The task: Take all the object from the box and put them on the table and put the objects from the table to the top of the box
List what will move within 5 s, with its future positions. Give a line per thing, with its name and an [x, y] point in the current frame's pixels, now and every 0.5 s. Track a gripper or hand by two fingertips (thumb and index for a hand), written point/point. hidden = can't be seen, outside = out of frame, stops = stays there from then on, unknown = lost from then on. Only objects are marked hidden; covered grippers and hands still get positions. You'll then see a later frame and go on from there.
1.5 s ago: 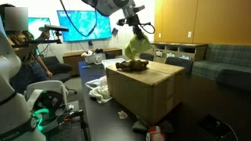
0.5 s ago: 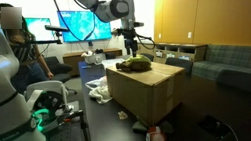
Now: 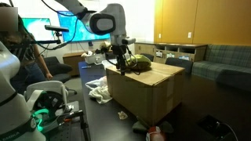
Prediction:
human hand on the right: [52, 77]/[50, 79] [49, 77]/[47, 79] [46, 77]/[45, 79] [46, 77]/[44, 79] [44, 76]/[42, 79] [34, 79]/[32, 81] [31, 79]/[29, 82] stops
gripper: [123, 75]/[120, 69] [111, 88]/[111, 79] [112, 97]/[109, 86] [111, 109]/[109, 97] [111, 107]/[111, 97] [112, 112]/[113, 102] [114, 121]/[114, 111] [118, 121]/[116, 112] [123, 120]/[121, 112] [123, 117]/[119, 110] [124, 118]/[119, 110]

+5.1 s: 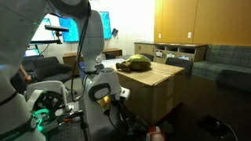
small beige toy: [123, 115] [123, 115] [123, 115] [122, 115] [116, 116] [111, 105] [110, 86] [111, 67] [120, 56] [127, 55] [133, 69]
human hand on the left: outside outside outside outside outside outside [3, 9]/[6, 11] [15, 15]/[19, 16] [28, 24]/[33, 27] [31, 26]/[36, 28] [28, 24]/[33, 26]
human hand on the right: [31, 79]/[29, 81] [31, 79]/[29, 81] [31, 79]/[29, 81] [31, 79]/[29, 82] [31, 79]/[29, 82] [33, 80]/[31, 82] [36, 79]/[34, 82] [37, 78]/[35, 81] stops
gripper: [125, 119]/[119, 110] [126, 120]/[122, 113] [123, 118]/[122, 117] [122, 119]/[121, 118] [114, 121]/[113, 120] [108, 111]/[107, 111] [111, 93]/[110, 92] [112, 73]/[111, 72] [121, 60]/[120, 60] [129, 60]/[128, 59] [132, 59]/[130, 58]

